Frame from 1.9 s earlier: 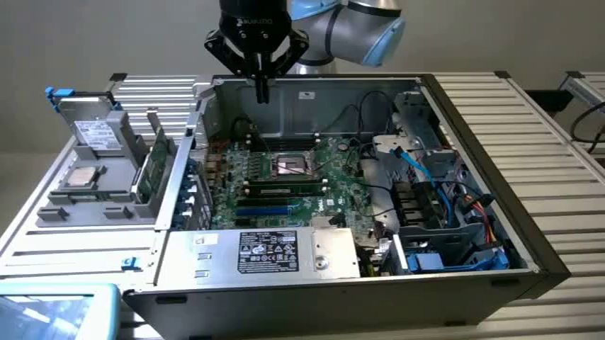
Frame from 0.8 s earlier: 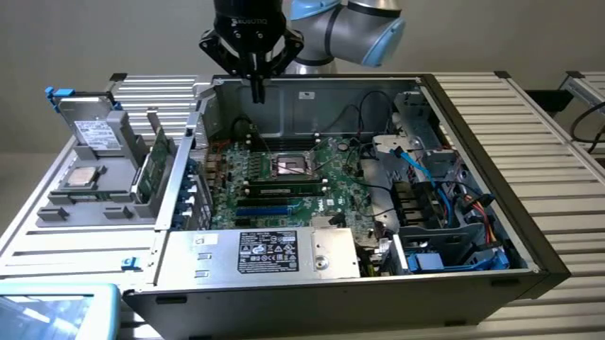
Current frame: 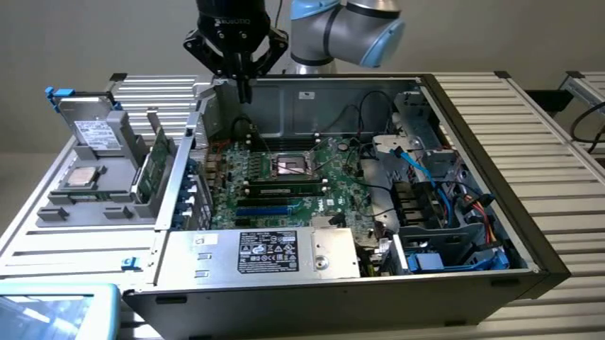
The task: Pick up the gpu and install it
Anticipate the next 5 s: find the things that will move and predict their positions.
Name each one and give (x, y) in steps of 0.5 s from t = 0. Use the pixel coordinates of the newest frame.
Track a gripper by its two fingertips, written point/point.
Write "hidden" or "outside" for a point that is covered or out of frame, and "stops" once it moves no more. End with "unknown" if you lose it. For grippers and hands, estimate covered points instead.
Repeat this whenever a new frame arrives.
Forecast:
gripper: (246, 98)/(244, 98) (230, 99)/(228, 99) (214, 99)/(213, 99) (198, 99)/(197, 99) (182, 99)/(181, 99) (167, 99)/(165, 99) (153, 99)/(152, 99) (142, 100)/(140, 100) (137, 99)/(136, 99) (132, 99)/(131, 99) (130, 99)/(129, 99)

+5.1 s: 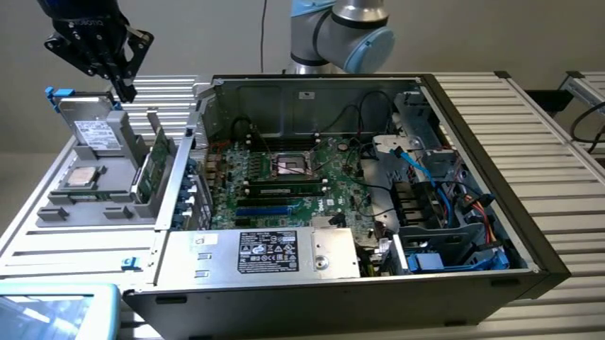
gripper: (130, 99)/(129, 99) (130, 99)/(129, 99) (132, 99)/(128, 99) (138, 99)/(121, 99) (138, 102)/(115, 103) (134, 107)/(111, 107) (130, 111)/(108, 111) (131, 116)/(109, 116) (132, 121)/(110, 121) (134, 126)/(112, 126) (136, 130)/(114, 130)

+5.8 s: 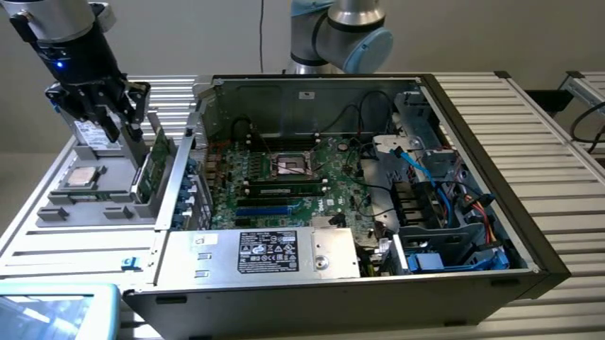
gripper: (138, 138)/(117, 138) (140, 142)/(119, 142) (142, 144)/(121, 144) (142, 144)/(122, 145) (144, 147)/(123, 147) (146, 149)/(126, 150) (148, 153)/(128, 154) (150, 157)/(130, 158) (151, 160)/(132, 161) (153, 163)/(134, 164) (156, 165)/(136, 166)

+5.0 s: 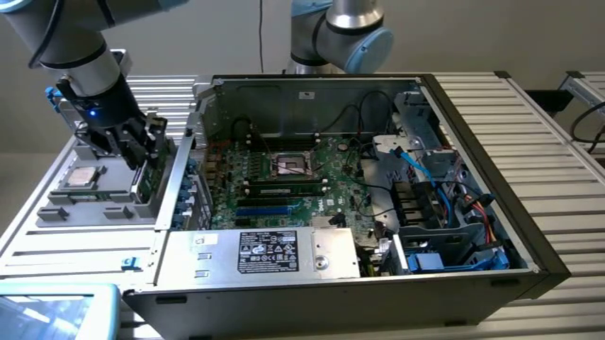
green graphics card: (152, 167) (152, 167) (152, 167) (152, 167) (152, 167) (152, 168) (152, 169) (151, 168) (149, 165) (144, 156) (140, 148)
gripper: (156, 165)/(136, 166) (158, 167)/(139, 168) (159, 168)/(140, 170) (160, 170)/(141, 171) (160, 171)/(141, 172) (159, 172)/(143, 173) (156, 172)/(146, 173) (156, 172)/(146, 173) (153, 168)/(143, 168) (149, 159)/(139, 159) (145, 150)/(134, 150)

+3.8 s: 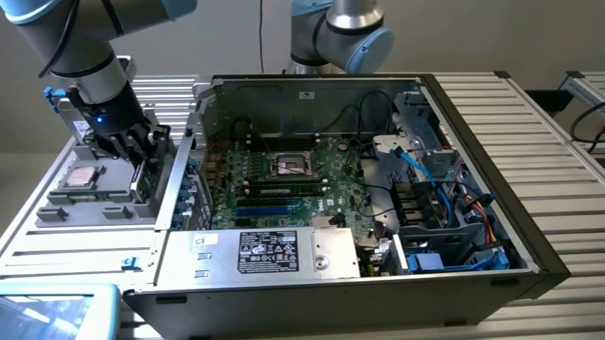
green graphics card: (150, 168) (146, 160) (141, 151) (137, 143) (135, 132) (134, 122) (132, 112) (133, 100) (139, 87) (149, 76) (163, 72)
gripper: (155, 170)/(144, 170) (151, 162)/(140, 163) (147, 153)/(136, 154) (142, 144)/(131, 144) (137, 133)/(126, 134) (134, 122)/(122, 122) (135, 110)/(122, 110) (138, 97)/(125, 97) (144, 83)/(131, 83) (154, 69)/(140, 70) (169, 65)/(155, 65)

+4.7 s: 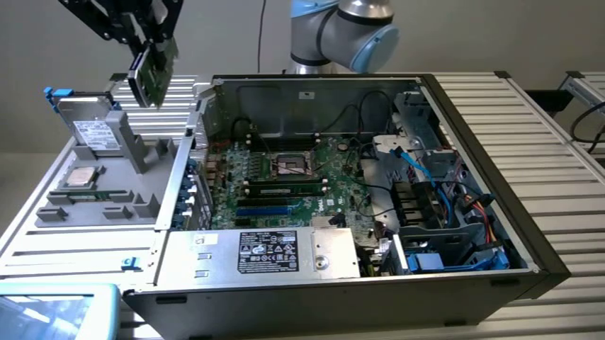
green graphics card: (153, 72) (169, 72) (186, 71) (202, 71) (218, 71) (235, 74) (251, 77) (268, 80) (280, 85) (291, 90) (302, 95)
gripper: (159, 67)/(145, 67) (175, 65)/(161, 65) (191, 64)/(178, 64) (207, 63)/(194, 63) (224, 63)/(210, 64) (241, 65)/(228, 65) (257, 69)/(244, 69) (273, 74)/(260, 74) (290, 80)/(277, 80) (300, 85)/(287, 85) (306, 91)/(293, 91)

